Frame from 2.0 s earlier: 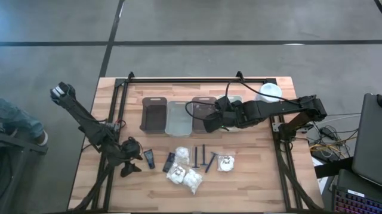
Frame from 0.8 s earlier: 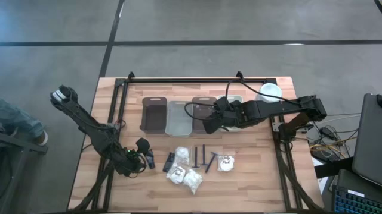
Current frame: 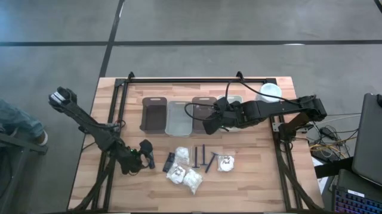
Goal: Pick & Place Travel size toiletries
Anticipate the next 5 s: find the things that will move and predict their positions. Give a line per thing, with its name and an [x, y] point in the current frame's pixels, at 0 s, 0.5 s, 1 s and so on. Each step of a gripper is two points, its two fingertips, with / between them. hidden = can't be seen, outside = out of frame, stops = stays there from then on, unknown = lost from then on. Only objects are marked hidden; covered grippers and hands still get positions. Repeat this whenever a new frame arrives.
dark blue toiletry tube: [149, 159] [149, 159] [149, 159] [149, 159] hidden hidden hidden [149, 117] hidden hidden hidden
robot's left gripper: [153, 160]/[145, 168] [155, 161]/[146, 168] [156, 161]/[148, 169] [154, 163]/[147, 169] [154, 161]/[151, 165] [154, 142]/[155, 147] [149, 118]/[153, 118] [153, 107]/[158, 107] [153, 111]/[159, 112] [155, 113]/[161, 116] [157, 127]/[163, 129]

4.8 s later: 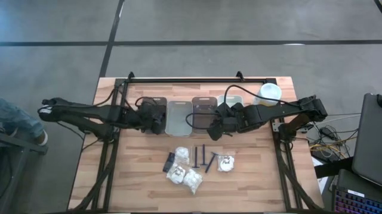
dark blue toiletry tube: [169, 162] [169, 162] [169, 162] [168, 163] [167, 163] hidden [150, 118] hidden hidden hidden hidden
robot's left gripper: [155, 120]/[161, 122] [162, 139]/[167, 141] [168, 153]/[174, 155] [168, 155]/[174, 157] [167, 155]/[171, 157] [160, 139]/[164, 140] [149, 114]/[153, 115] [150, 109]/[154, 109] [153, 110]/[160, 111] [161, 125]/[167, 129] [170, 154]/[174, 160]
robot's right gripper: [211, 124]/[223, 114] [212, 124]/[223, 115] [214, 127]/[224, 117] [214, 128]/[224, 118] stops

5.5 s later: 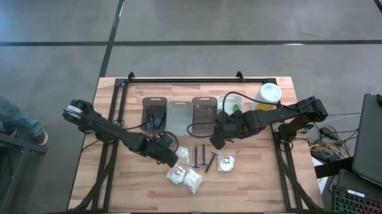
clear bag of white cotton: [183, 156] [183, 156] [183, 157] [183, 159] [184, 161] [184, 161] [183, 161] [183, 160] [182, 167] [182, 162] [180, 137]
clear bag of white cotton: [176, 174] [176, 174] [176, 174] [176, 176] [176, 178] [175, 179] [175, 179] [175, 179] [174, 185] [174, 188] [174, 188]
robot's left gripper: [171, 151]/[177, 156] [173, 144]/[179, 149] [177, 147]/[182, 153] [177, 151]/[180, 156] [174, 162]/[176, 166] [176, 151]/[179, 156] [178, 155]/[180, 160] [180, 151]/[182, 156] [178, 162]/[180, 167] [179, 161]/[179, 162] [180, 145]/[180, 145]

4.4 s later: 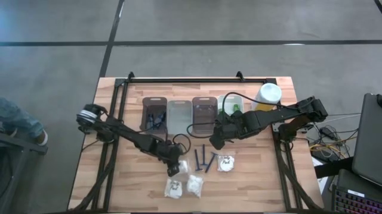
clear bag of white cotton: [182, 168] [181, 142] [179, 116] [178, 108] [178, 113] [178, 117] stops
clear bag of white cotton: [174, 188] [174, 188] [174, 188] [174, 188] [174, 188] [174, 188] [174, 188] [174, 188] [175, 189] [172, 186] [173, 142]
robot's left gripper: [179, 162]/[180, 164] [180, 152]/[180, 152] [169, 107]/[169, 107] [175, 112]/[176, 112] [175, 111]/[180, 112] [169, 150]/[170, 157] [160, 173]/[165, 177] [164, 178]/[169, 180] [170, 182]/[174, 184] [173, 180]/[173, 180] [170, 139]/[170, 139]

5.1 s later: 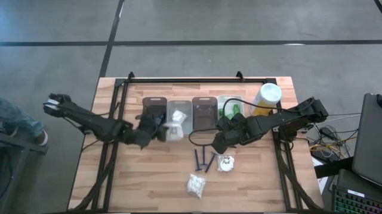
clear bag of white cotton: [173, 131] [175, 117] [179, 120] [182, 122] stops
robot's left gripper: [168, 128]/[168, 128] [171, 111]/[171, 111] [172, 114]/[176, 115] [170, 112]/[175, 114] [170, 131]/[174, 134] [176, 157]/[179, 160] [175, 174]/[179, 178] [173, 174]/[177, 179] [172, 175]/[175, 182] [180, 176]/[183, 180] [187, 180]/[193, 182]
robot's right gripper: [216, 137]/[225, 126] [215, 137]/[225, 126] [215, 137]/[225, 126] [216, 137]/[226, 126] [214, 149]/[222, 138] [209, 169]/[216, 157] [202, 174]/[208, 166] [199, 171]/[204, 165] [196, 167]/[201, 162] [201, 177]/[205, 170] [211, 184]/[216, 174]

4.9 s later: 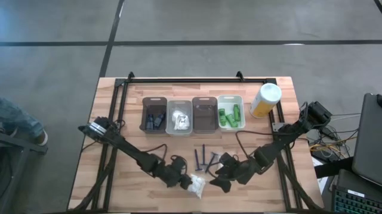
clear bag of white cotton: [196, 185] [198, 186] [198, 185] [189, 157] [182, 129] [181, 115] [181, 119] stops
robot's left gripper: [187, 180]/[192, 183] [193, 178]/[198, 181] [196, 181]/[197, 181] [192, 161]/[192, 161] [174, 113]/[174, 113] [178, 112]/[178, 112] [176, 114]/[182, 116] [172, 122]/[180, 126] [178, 125]/[186, 131] [177, 135]/[184, 141] [177, 136]/[184, 142]
robot's right gripper: [210, 184]/[214, 175] [212, 184]/[217, 174] [212, 184]/[217, 174] [208, 179]/[212, 168] [206, 160]/[211, 149] [210, 160]/[216, 151] [213, 163]/[220, 154] [224, 163]/[234, 155] [230, 167]/[239, 161] [225, 163]/[234, 159] [221, 165]/[229, 160]

